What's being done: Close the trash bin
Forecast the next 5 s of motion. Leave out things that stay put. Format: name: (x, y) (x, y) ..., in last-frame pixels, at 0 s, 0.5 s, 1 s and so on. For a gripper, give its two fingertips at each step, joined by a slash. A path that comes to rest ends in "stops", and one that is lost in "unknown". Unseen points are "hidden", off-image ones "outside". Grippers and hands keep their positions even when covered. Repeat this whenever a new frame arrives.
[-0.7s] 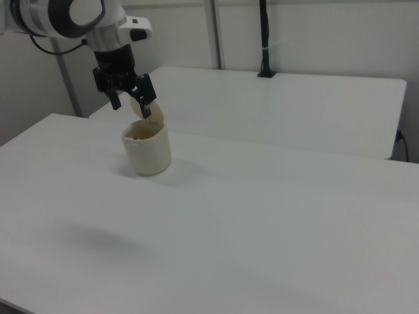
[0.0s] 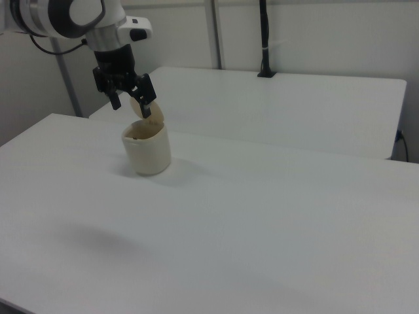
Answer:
gripper: (147, 116)/(120, 108) (146, 117)/(119, 110) (143, 119)/(116, 112) (141, 103)/(127, 93) (139, 83)/(138, 81) (144, 82)/(144, 82) (145, 84)/(145, 84) (145, 89)/(145, 89) (144, 92)/(144, 92) (147, 97)/(147, 97) (146, 105)/(146, 104)

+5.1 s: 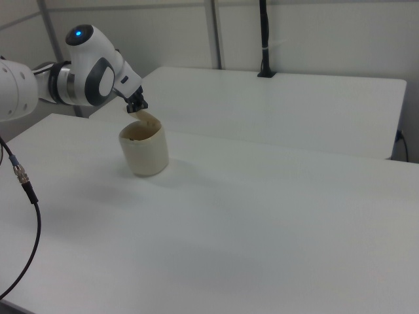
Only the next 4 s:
cream trash bin lid: (144, 116) (144, 120) (144, 123) (143, 126) (142, 129) stops
gripper: (146, 107)/(146, 106) (141, 104)/(141, 104) (134, 112)/(134, 112) (134, 129)/(134, 129) (134, 136)/(134, 136) (133, 134)/(133, 133) (120, 117)/(119, 111) (118, 112)/(106, 97) (136, 113)/(111, 103)

